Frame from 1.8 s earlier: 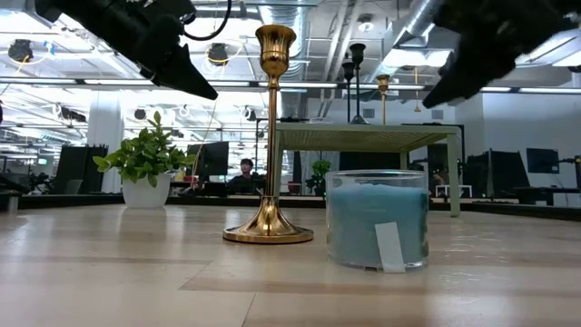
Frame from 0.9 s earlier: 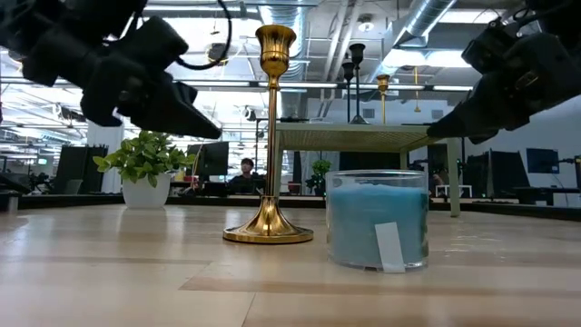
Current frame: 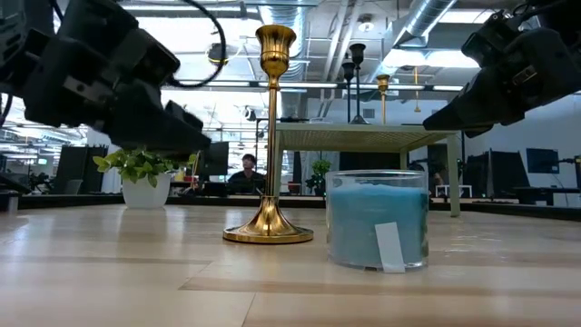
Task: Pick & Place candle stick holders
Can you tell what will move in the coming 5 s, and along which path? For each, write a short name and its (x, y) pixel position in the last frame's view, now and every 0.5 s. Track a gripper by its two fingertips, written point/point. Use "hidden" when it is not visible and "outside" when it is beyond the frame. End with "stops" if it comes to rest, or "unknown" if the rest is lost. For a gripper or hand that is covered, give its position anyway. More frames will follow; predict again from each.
gold candlestick holder: (271, 134) (271, 134) (271, 134) (271, 134) (271, 134) (276, 129) (286, 114) (297, 99) (301, 102) stops
robot's left gripper: (207, 136)/(203, 134) (249, 165)/(232, 154) (269, 168)/(247, 154) (279, 160)/(264, 146) (285, 177)/(272, 164) (293, 187)/(286, 180) (296, 179)/(294, 178) (318, 129)/(318, 128) stops
robot's right gripper: (424, 125)/(424, 125) (421, 116)/(421, 116) (422, 116)/(422, 116) (422, 116)/(422, 116) (423, 115)/(423, 115) (423, 115)/(423, 115) (423, 115)/(423, 115) (409, 96)/(409, 96) (390, 70)/(390, 70) (337, 104)/(337, 104) (312, 96)/(313, 102)

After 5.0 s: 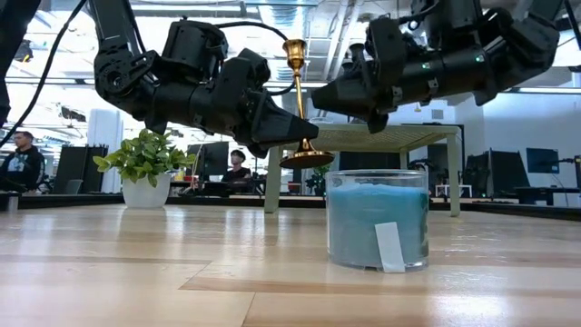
gold candlestick holder: (300, 104) (300, 104) (300, 105) (300, 107) (300, 108) (300, 109) (313, 100) (345, 90) (392, 55) (402, 68) (396, 84)
robot's left gripper: (317, 129)/(317, 128) (317, 128)/(317, 128) (317, 128)/(317, 127) (317, 130)/(316, 130) (316, 131)/(316, 131) (316, 133)/(316, 132) (314, 134)/(314, 132) (256, 98)/(255, 96) (227, 87)/(225, 84) stops
robot's right gripper: (312, 96)/(313, 102) (302, 85)/(305, 100) (298, 90)/(301, 102) (281, 112)/(286, 121) (281, 107)/(284, 113) (284, 112)/(284, 113) (298, 106)/(298, 106) (333, 104)/(333, 105) (377, 56)/(377, 56) (393, 75)/(393, 75) (384, 89)/(384, 90)

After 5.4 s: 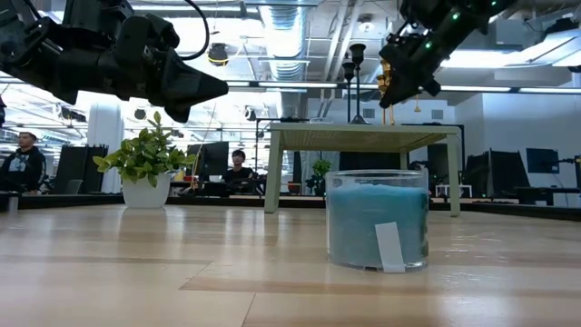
robot's left gripper: (228, 89)/(227, 87) (228, 89)/(227, 86) (228, 89)/(227, 87) (228, 89)/(227, 87) (228, 89)/(227, 86) (228, 88)/(227, 86) (227, 88)/(227, 85) (222, 48)/(221, 48) (268, 100)/(268, 99) (290, 78)/(290, 78) (284, 142)/(285, 140)
robot's right gripper: (380, 107)/(380, 107) (386, 110)/(389, 112) (407, 101)/(412, 104) (452, 98)/(453, 102) (444, 75)/(442, 82) (422, 59)/(418, 69) (399, 86)/(399, 97) (412, 118)/(413, 123) (439, 125)/(441, 126) (457, 132)/(459, 132) (458, 133)/(461, 133)

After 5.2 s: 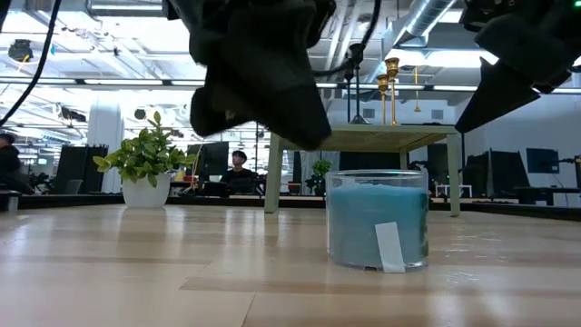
blue candle in glass jar: (378, 221) (378, 221) (378, 221) (382, 219) (384, 208) (359, 135) (326, 33) (311, 31) (306, 62) (302, 93) (299, 112)
robot's left gripper: (315, 124)/(320, 116) (312, 155)/(334, 127) (332, 173)/(357, 140) (340, 164)/(353, 148) (334, 183)/(344, 171) (311, 154)/(312, 153) (307, 15)/(307, 15) (298, 28)/(298, 28) (285, 91)/(285, 91) (289, 106)/(289, 106) (291, 111)/(292, 111)

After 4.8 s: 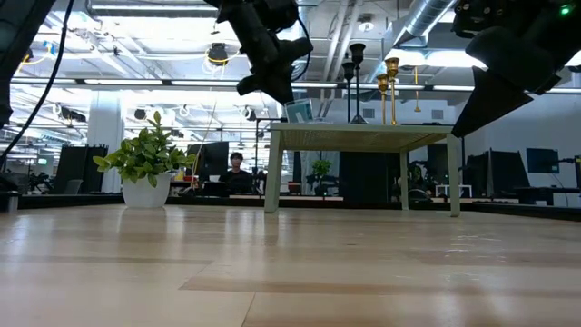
robot's left gripper: (290, 107)/(290, 107) (294, 112)/(296, 112) (297, 106)/(302, 103) (279, 19)/(281, 15) outside outside outside outside outside outside outside
robot's right gripper: (454, 137)/(457, 137) (456, 139)/(458, 138) (458, 140)/(460, 139) (455, 135)/(457, 134) (435, 78)/(435, 78) outside (405, 27)/(405, 27) (431, 10)/(431, 10) outside outside (464, 25)/(464, 25)

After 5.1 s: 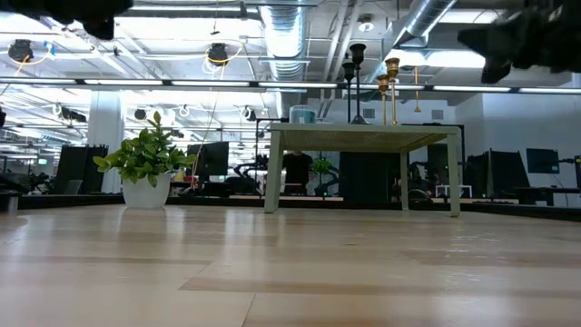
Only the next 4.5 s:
robot's left gripper: (134, 6)/(133, 5) (143, 37)/(143, 37) (144, 75)/(144, 75) (145, 96)/(145, 96) (120, 84)/(119, 83) (116, 106)/(115, 106) (113, 125)/(112, 125) (110, 141)/(109, 141) stops
robot's right gripper: (459, 35)/(459, 35) (454, 66)/(454, 66) (456, 81)/(456, 81) stops

